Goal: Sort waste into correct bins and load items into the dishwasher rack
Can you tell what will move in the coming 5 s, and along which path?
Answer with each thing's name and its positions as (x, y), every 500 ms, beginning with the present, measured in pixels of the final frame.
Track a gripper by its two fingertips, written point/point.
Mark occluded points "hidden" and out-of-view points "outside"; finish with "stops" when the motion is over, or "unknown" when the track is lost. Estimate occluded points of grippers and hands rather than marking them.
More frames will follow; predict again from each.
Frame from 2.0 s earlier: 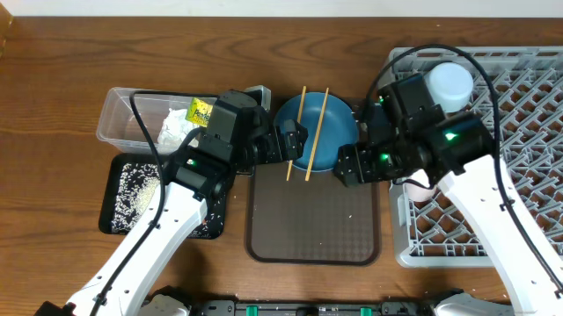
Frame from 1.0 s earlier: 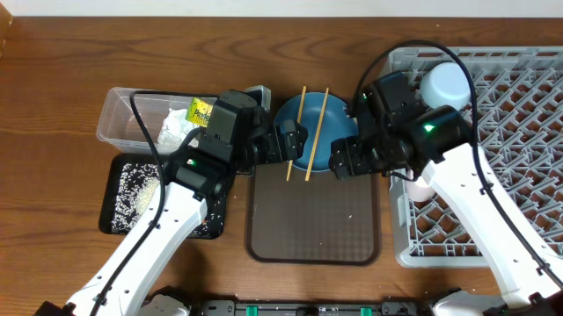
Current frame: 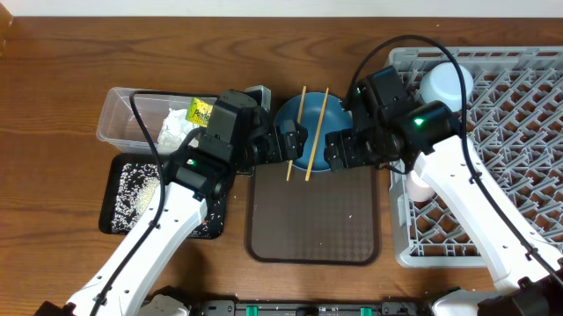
wooden chopstick: (318, 134) (318, 134) (318, 134) (318, 134) (318, 134) (318, 134) (318, 134) (318, 133) (373, 150) (427, 167) (470, 181)
robot's left gripper: (268, 136)/(307, 132) (268, 136)/(307, 132) (268, 136)/(307, 132) (268, 136)/(306, 132) (265, 135)/(304, 131) (211, 120)/(257, 117) (202, 118)/(248, 115) stops
robot's right gripper: (325, 155)/(362, 150) (319, 152)/(356, 147) (308, 145)/(340, 138) (308, 143)/(333, 140) (315, 129)/(334, 128) (319, 129)/(333, 129) (310, 132)/(322, 133) (316, 132)/(317, 132) (377, 129)/(378, 129) (471, 155)/(471, 155) (464, 169)/(465, 169)

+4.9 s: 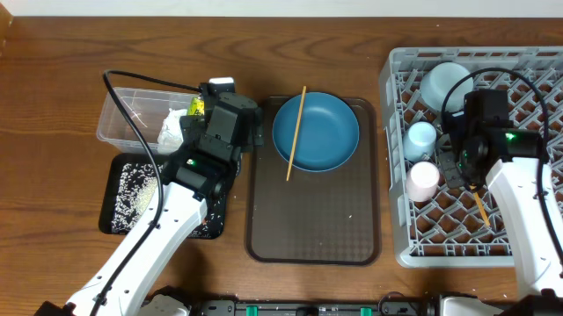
wooden chopstick: (471, 180) (468, 183) (465, 186) stops
wooden chopstick: (296, 133) (296, 133) (296, 133) (296, 133) (296, 133) (298, 133) (308, 132) (317, 130) (417, 147) (469, 161) (473, 171)
robot's right gripper: (463, 170)/(464, 170) (474, 170)/(474, 170) (466, 172)/(472, 170) (454, 152)/(458, 153) (373, 117)/(388, 121) (302, 118)/(319, 120) (294, 132)/(299, 133) (300, 130)/(300, 130) (408, 138)/(409, 137) (474, 163)/(475, 163) (468, 174)/(469, 174)

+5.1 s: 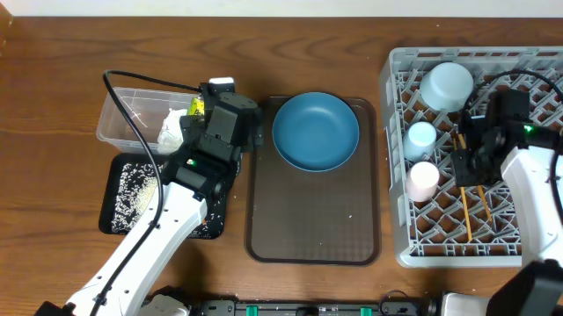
wooden chopstick: (474, 173) (466, 176) (460, 179) (459, 179) stops
robot's right gripper: (467, 174)/(468, 174) (463, 170)/(478, 169) (462, 172)/(478, 171) (473, 136)/(484, 136) (456, 135)/(470, 136) (445, 141)/(457, 142) (453, 143)/(454, 143) (453, 145)/(456, 145) (457, 140)/(468, 141) (450, 148)/(460, 149) (453, 148)/(453, 148)

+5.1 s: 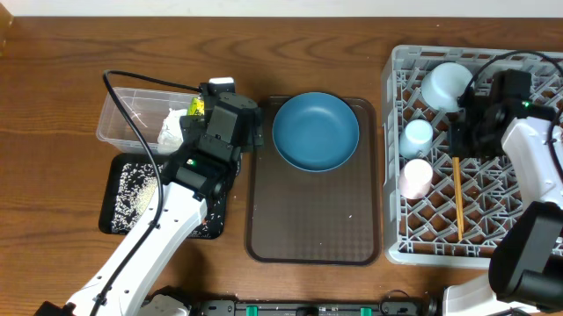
wooden chopstick: (457, 190) (457, 191) (444, 196) (447, 197) (442, 197) stops
wooden chopstick: (458, 183) (458, 198) stops
dark blue plate: (316, 132) (316, 132) (316, 132) (316, 132) (316, 132) (316, 132) (316, 132) (313, 141) (314, 150) (326, 138) (411, 140)
robot's right gripper: (456, 146)/(456, 146) (459, 143)/(459, 143) (449, 146)/(472, 149) (431, 132)/(449, 136) (368, 121)/(386, 121) (348, 130)/(368, 128) (349, 140)/(365, 139) (352, 145)/(358, 145) (352, 142)/(352, 142) (371, 126)/(371, 126) (467, 147)/(467, 147)

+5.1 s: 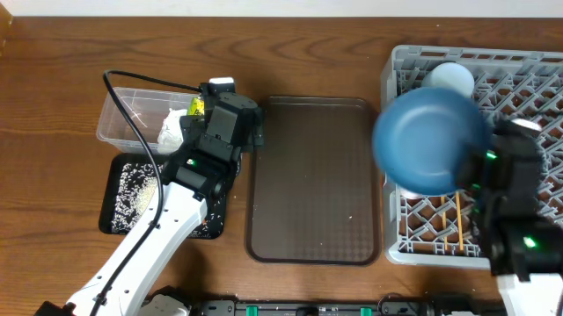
dark blue plate: (431, 141) (516, 151) hidden hidden hidden (550, 171) (536, 168) (532, 168) (528, 170) (521, 172) (508, 173)
robot's right gripper: (491, 152)/(491, 152) outside outside outside outside (542, 138)/(561, 130) (505, 124)/(538, 117) (469, 110)/(498, 108) (539, 132)/(541, 133) (529, 160)/(529, 161) (492, 146)/(496, 150)

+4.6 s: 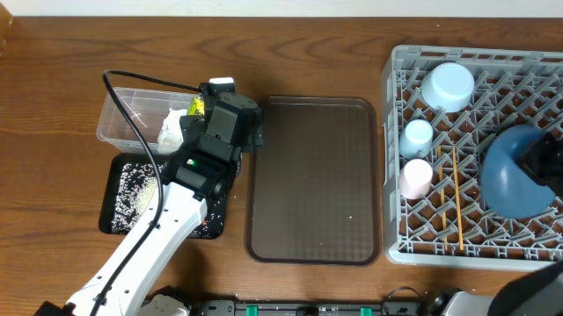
dark blue plate: (519, 172) (505, 173) stops
robot's right gripper: (519, 160)/(520, 161) (490, 141)/(496, 147) (426, 127)/(462, 136) (424, 128)/(460, 137) (424, 128)/(460, 137) (424, 128)/(461, 137) (431, 130)/(471, 139) (433, 130)/(473, 140) (433, 130)/(474, 140) (435, 130)/(477, 139) (427, 149)/(490, 127)

